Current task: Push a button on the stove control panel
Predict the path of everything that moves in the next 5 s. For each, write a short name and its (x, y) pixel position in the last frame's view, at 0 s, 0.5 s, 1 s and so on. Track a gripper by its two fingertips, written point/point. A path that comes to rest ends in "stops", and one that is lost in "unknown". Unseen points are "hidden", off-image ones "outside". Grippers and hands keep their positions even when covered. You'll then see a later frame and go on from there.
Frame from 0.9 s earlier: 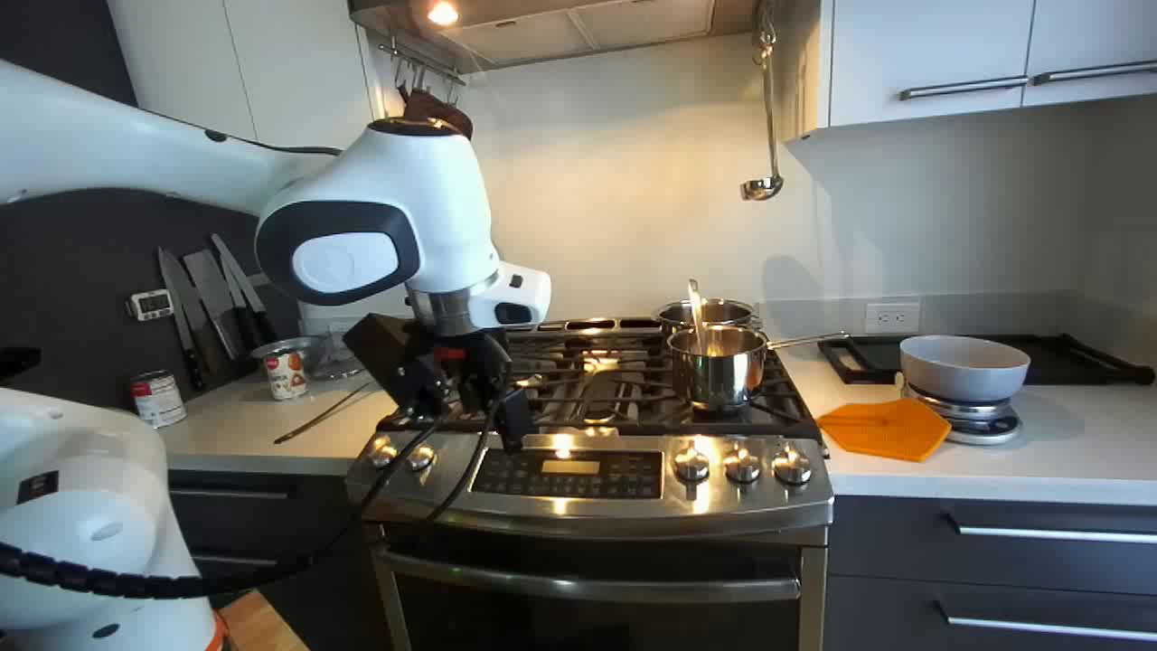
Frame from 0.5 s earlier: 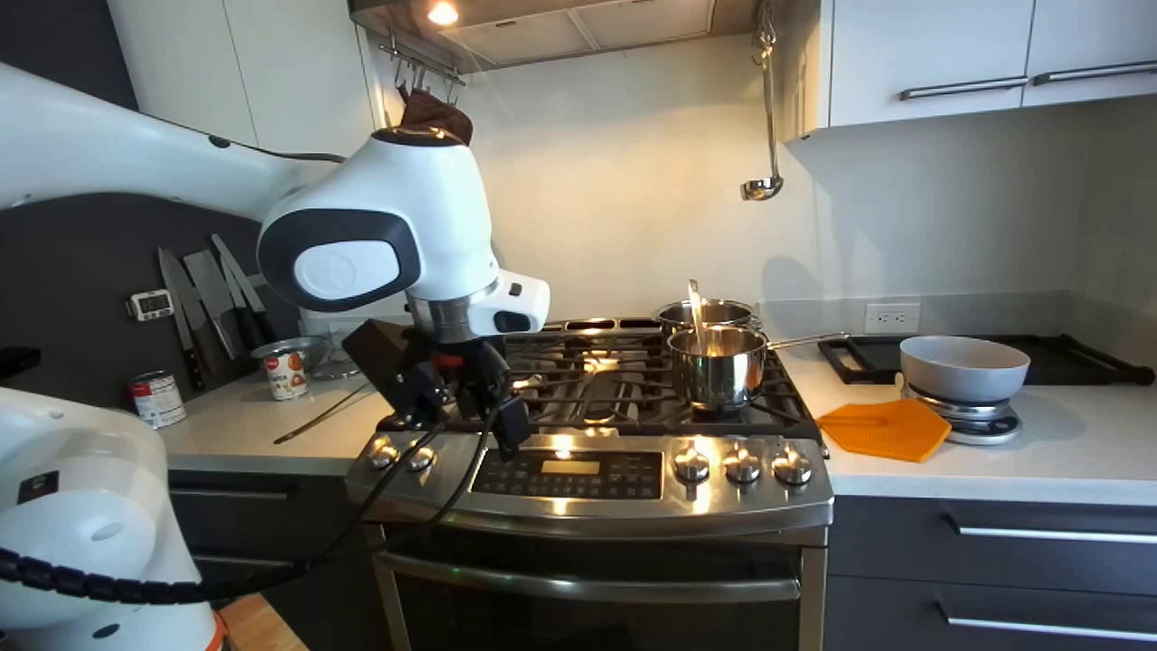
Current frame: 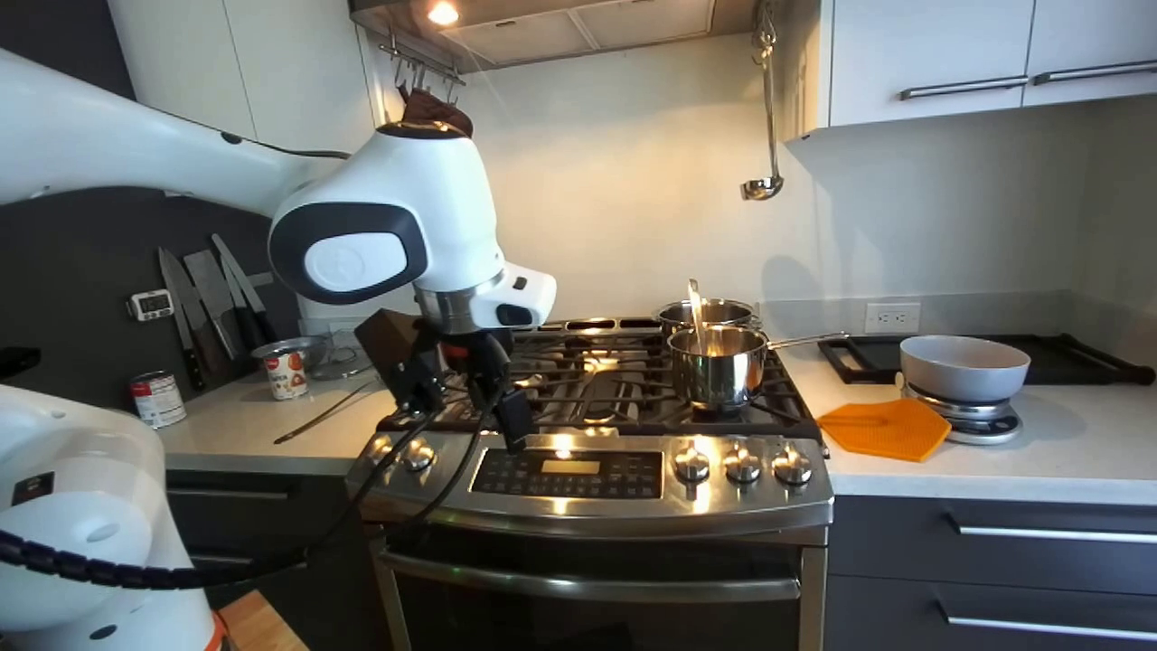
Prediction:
gripper: (520, 451)/(486, 412) (545, 456)/(534, 414) (579, 466)/(581, 450) (600, 475)/(600, 474) (600, 475)/(601, 475) (588, 480)/(588, 480) (586, 492)/(586, 492) (591, 492)/(591, 491) stops

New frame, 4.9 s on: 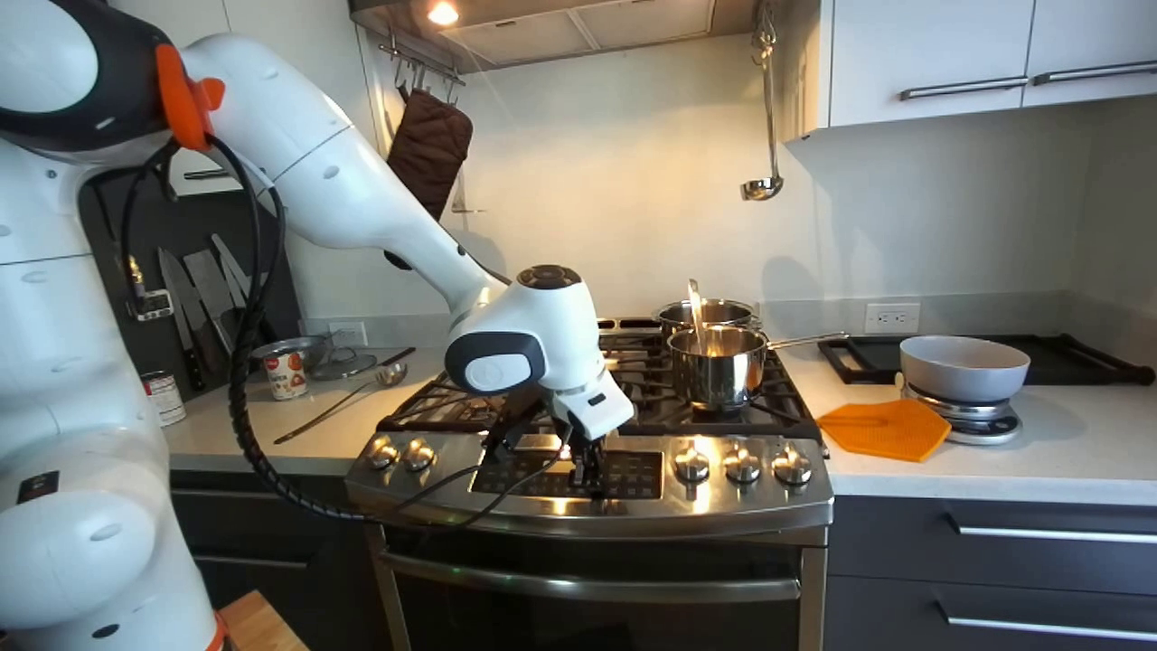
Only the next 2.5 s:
gripper: (598, 494)/(598, 493) (598, 493)/(598, 493) (597, 494)/(597, 493) (577, 479)/(577, 477) (496, 488)/(491, 466) (511, 458)/(477, 441)

